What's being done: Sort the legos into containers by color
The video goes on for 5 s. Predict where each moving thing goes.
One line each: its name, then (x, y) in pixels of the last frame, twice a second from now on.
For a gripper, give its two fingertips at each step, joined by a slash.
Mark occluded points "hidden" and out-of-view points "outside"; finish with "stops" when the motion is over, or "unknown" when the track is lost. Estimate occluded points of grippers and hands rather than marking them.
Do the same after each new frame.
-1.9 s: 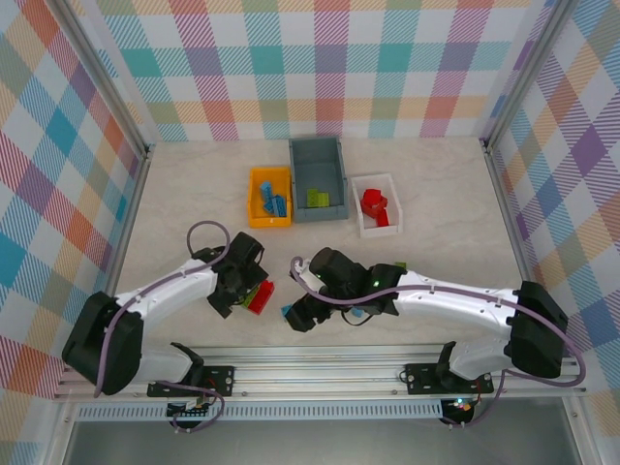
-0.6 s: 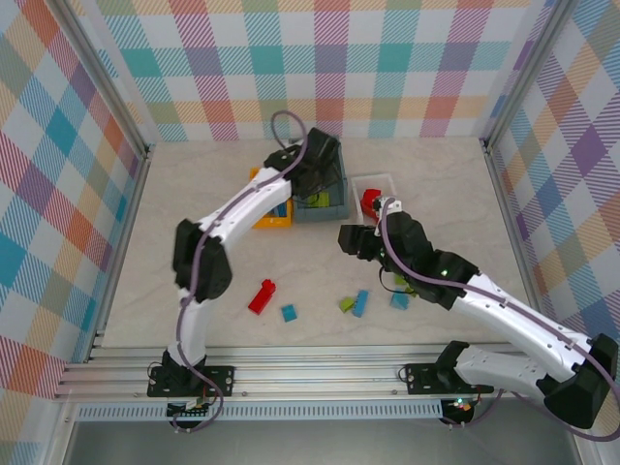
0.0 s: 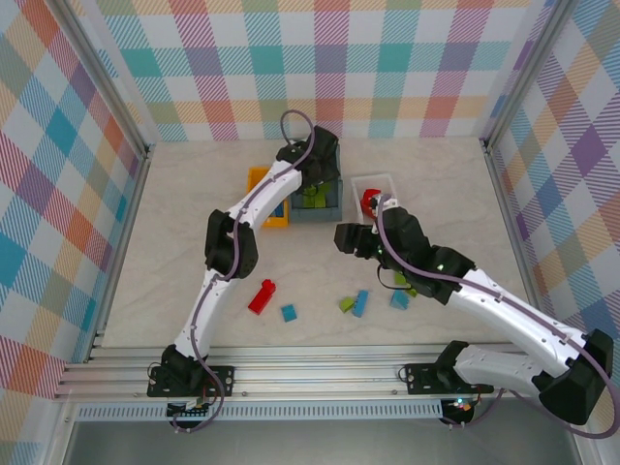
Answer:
wide blue lego brick: (399, 300) (399, 300) hidden hidden hidden hidden (263, 198) stops
robot's left gripper: (305, 183)/(329, 173) (307, 177)/(331, 169) (336, 255)/(362, 260) (325, 286)/(350, 294) (284, 264)/(312, 266) (234, 249)/(262, 242) (232, 250)/(259, 243) (232, 260)/(258, 251) (253, 289)/(279, 288) (265, 301)/(289, 298) (278, 313)/(292, 310)
robot's right gripper: (339, 228)/(364, 229) (355, 226)/(379, 228) (388, 278)/(415, 289) (391, 302)/(409, 310) (348, 265)/(360, 266) (256, 198)/(267, 196) (258, 192)/(277, 187) (252, 178)/(271, 173) (316, 267)/(337, 259) (338, 286)/(362, 281) (332, 295)/(355, 289)

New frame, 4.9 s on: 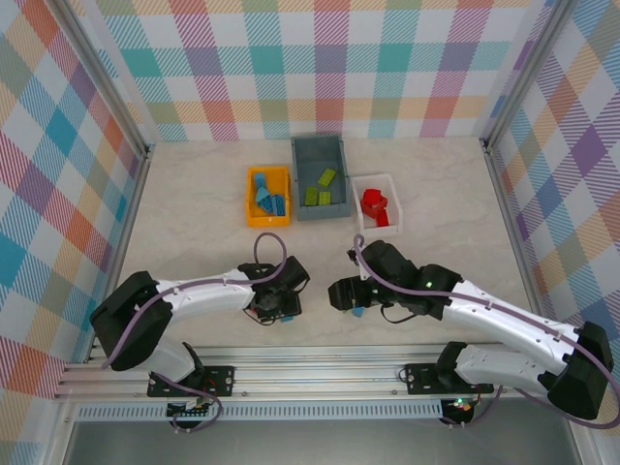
small square blue lego brick: (286, 315) (281, 265) (277, 216) (274, 186) stops
long red lego brick: hidden hidden hidden (259, 300) (258, 300) (257, 300) (256, 299) hidden hidden hidden (377, 195)
robot's left gripper: (275, 313)/(293, 309) (278, 263)/(288, 260) (266, 192)/(275, 188) (262, 183)/(280, 176) (224, 206)/(244, 195) (198, 267)/(218, 256) (193, 273)/(212, 262) (202, 269)/(220, 259) (276, 245)/(294, 238) (305, 244)/(323, 240) (323, 256)/(343, 255)
robot's right gripper: (332, 295)/(355, 289) (318, 287)/(337, 279) (285, 234)/(308, 227) (283, 244)/(306, 237) (261, 284)/(284, 275) (246, 294)/(274, 292) (252, 303)/(267, 305) (274, 277)/(283, 277) (381, 206)/(390, 208) (381, 188)/(394, 189) (378, 175)/(402, 177)

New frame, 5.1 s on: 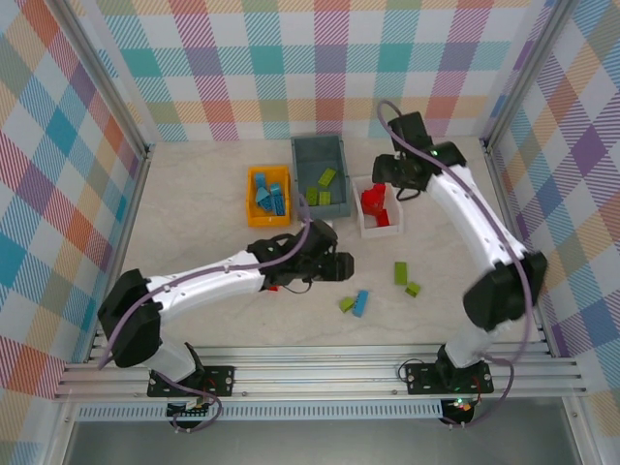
small green lego brick: (347, 304) hidden hidden hidden hidden hidden (306, 171) stops
robot's left gripper: (328, 266)/(349, 267) (334, 303)/(352, 316) (337, 301)/(349, 313) (338, 288)/(345, 294) (315, 189)/(324, 190) (314, 183)/(330, 184) (300, 181)/(318, 181) (283, 287)/(303, 291) (226, 296)/(245, 289) (207, 301)/(225, 293) (211, 299)/(230, 291)
robot's right gripper: (381, 174)/(406, 177) (387, 247)/(412, 253) (387, 251)/(411, 258) (378, 249)/(400, 255) (355, 212)/(376, 214) (352, 207)/(374, 209) (354, 237)/(377, 240) (353, 289)/(378, 294) (266, 294)/(292, 283) (270, 290)/(284, 277) (279, 280)/(286, 275)

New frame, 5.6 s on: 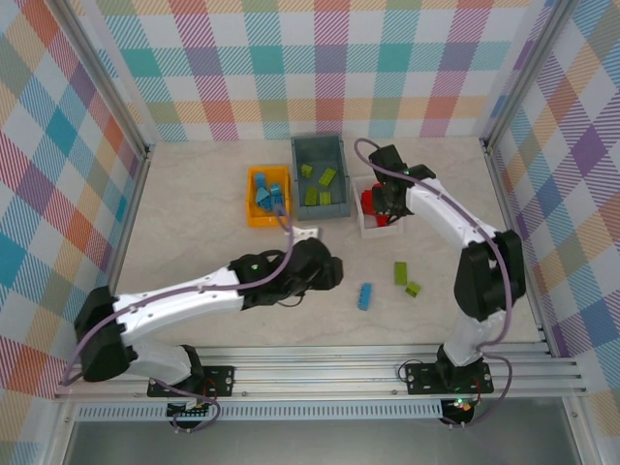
long blue lego brick: (364, 296) (364, 296) (364, 296) (364, 296) (315, 241) (267, 190) (260, 200) (258, 204) stops
long green lego brick: (400, 273) (400, 273) (400, 273) (400, 273) hidden hidden (400, 273) (391, 264) (375, 249) (353, 227) (319, 189)
robot's left gripper: (315, 268)/(337, 267) (358, 259)/(379, 261) (358, 274)/(383, 277) (361, 292)/(370, 294) (308, 235)/(316, 235) (262, 183)/(271, 182) (256, 187)/(274, 184) (295, 196)/(321, 194) (331, 271)/(357, 274) (314, 287)/(339, 287) (301, 270)/(328, 271)
robot's right gripper: (384, 207)/(393, 207) (385, 203)/(397, 203) (385, 194)/(407, 196) (396, 230)/(418, 235) (355, 268)/(371, 266) (332, 266)/(352, 260) (374, 246)/(399, 249) (387, 267)/(411, 271) (392, 271)/(403, 272) (341, 213)/(352, 212) (313, 185)/(325, 185)

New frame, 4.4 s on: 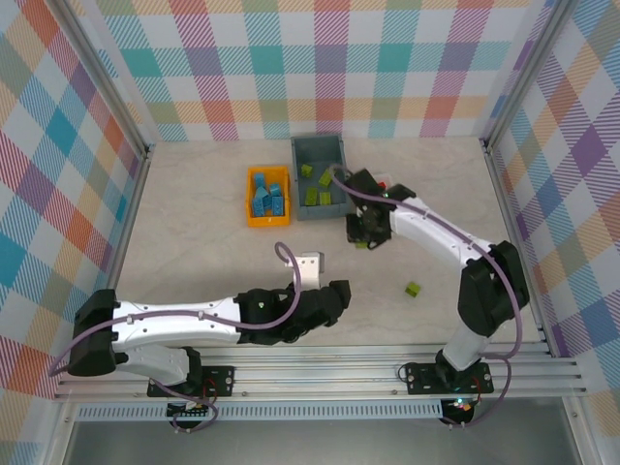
long green lego brick: (362, 237) (318, 187) (325, 197) (325, 197) (325, 197) (325, 197) (325, 197) (325, 197) (325, 197) (325, 197) hidden
robot's left gripper: (318, 283)/(343, 283) (302, 271)/(329, 272) (316, 272)/(345, 276) (394, 287)/(425, 299) (401, 288)/(428, 303) (406, 287)/(417, 294) (372, 249)/(387, 254) (400, 284)/(431, 300) (407, 282)/(427, 292) (398, 280)/(409, 285) (325, 202)/(338, 203)
robot's right gripper: (356, 236)/(366, 236) (315, 186)/(325, 185) (315, 185)/(336, 184) (390, 168)/(419, 175) (431, 199)/(462, 210) (430, 207)/(459, 217) (422, 210)/(449, 218) (442, 206)/(475, 219) (446, 204)/(480, 218) (443, 207)/(476, 220) (377, 217)/(404, 221)

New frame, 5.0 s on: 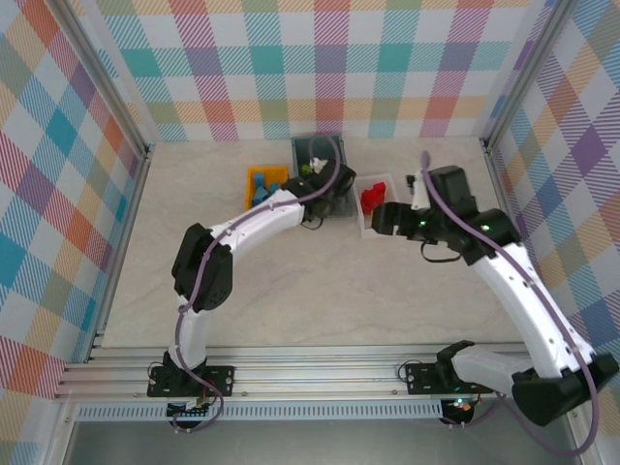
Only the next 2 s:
robot's left gripper: (324, 201)/(337, 202) (316, 174)/(334, 174) (295, 176)/(329, 173) (190, 247)/(227, 234) (180, 259)/(215, 252)
robot's right gripper: (376, 218)/(403, 221) (341, 219)/(366, 221) (348, 229)/(380, 232) (418, 233)/(456, 243) (418, 239)/(452, 242)

